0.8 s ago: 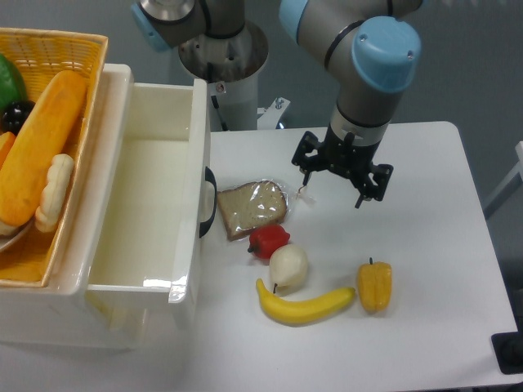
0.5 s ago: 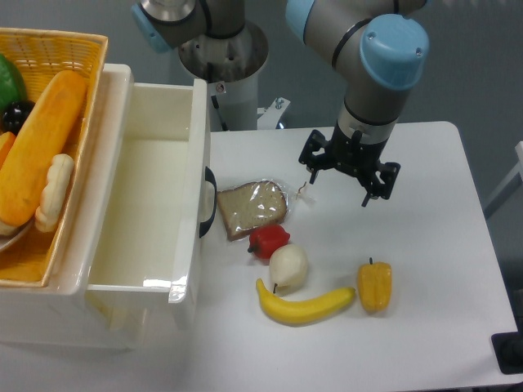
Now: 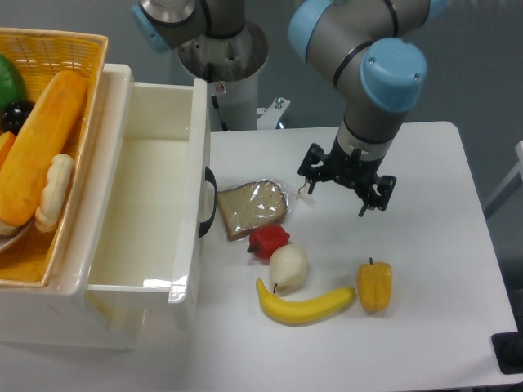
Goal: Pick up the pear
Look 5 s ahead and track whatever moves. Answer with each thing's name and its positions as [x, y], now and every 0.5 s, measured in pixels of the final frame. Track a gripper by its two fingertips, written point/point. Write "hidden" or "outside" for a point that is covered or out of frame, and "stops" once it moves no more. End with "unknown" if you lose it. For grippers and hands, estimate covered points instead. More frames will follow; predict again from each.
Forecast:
pale white pear: [288, 266] [288, 266] [288, 266] [288, 266] [295, 270] [301, 274] [299, 274] [298, 274] [298, 275] [300, 274] [303, 271]
gripper: [358, 209]/[312, 188] [348, 237]/[305, 217] [337, 261]/[295, 241] [326, 269]/[286, 249] [320, 271]/[282, 250] [324, 271]/[285, 251] [322, 273]/[283, 253] [323, 277]/[285, 256] [323, 279]/[286, 258] [317, 276]/[292, 262] [324, 269]/[301, 256]

